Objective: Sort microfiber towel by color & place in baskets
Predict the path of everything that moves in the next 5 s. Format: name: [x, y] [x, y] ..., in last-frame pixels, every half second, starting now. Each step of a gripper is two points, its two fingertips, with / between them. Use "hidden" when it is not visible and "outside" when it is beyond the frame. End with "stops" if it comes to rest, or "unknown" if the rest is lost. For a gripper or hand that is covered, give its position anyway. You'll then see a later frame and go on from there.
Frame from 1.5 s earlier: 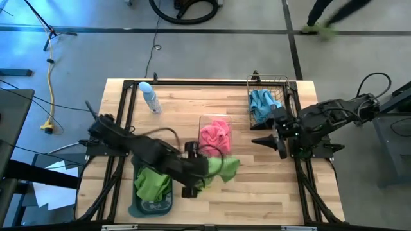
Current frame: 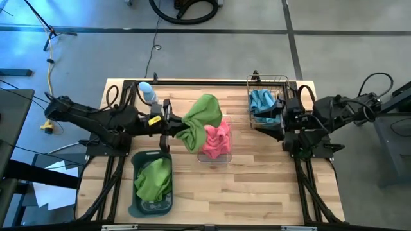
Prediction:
green microfiber towel: [200, 122] [190, 126] [169, 138] [152, 165] [152, 174] [154, 178] [155, 179] stops
robot's left gripper: [193, 122]/[193, 122] [191, 123]/[191, 123] [165, 138]/[165, 138] [146, 161]/[146, 161] [143, 180]/[143, 180] [153, 180]/[153, 180] [158, 182]/[158, 182] [157, 184]/[157, 184] [155, 183]/[155, 189] [151, 178]/[149, 189] [161, 173]/[159, 184]
robot's right gripper: [256, 128]/[255, 116] [251, 129]/[250, 117] [251, 129]/[251, 117] [249, 128]/[249, 116] [247, 129]/[248, 117] [247, 129]/[248, 118] [247, 127]/[249, 116] stops

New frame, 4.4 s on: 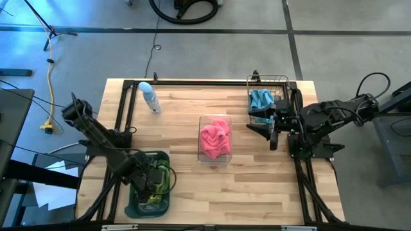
robot's left gripper: [153, 178]/[152, 189] [153, 179]/[151, 190] [163, 132]/[162, 142] [156, 107]/[156, 114] [156, 99]/[157, 103] [154, 97]/[155, 101] [154, 108]/[154, 108] [153, 111]/[153, 111] [159, 117]/[159, 117] stops
robot's right gripper: [247, 125]/[249, 114] [247, 125]/[249, 114] [247, 124]/[249, 113] [248, 115]/[252, 104] [254, 107]/[258, 96] [251, 98]/[251, 95] [254, 101]/[254, 101] [254, 103]/[254, 103] [253, 117]/[253, 117] [264, 122]/[264, 122] [262, 129]/[262, 129]

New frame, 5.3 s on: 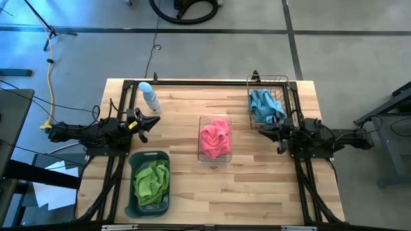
robot's left gripper: [160, 118]/[160, 118] [160, 118]/[160, 118] [160, 118]/[160, 118] [160, 118]/[160, 118] [160, 118]/[160, 118] [163, 127]/[163, 127] stops

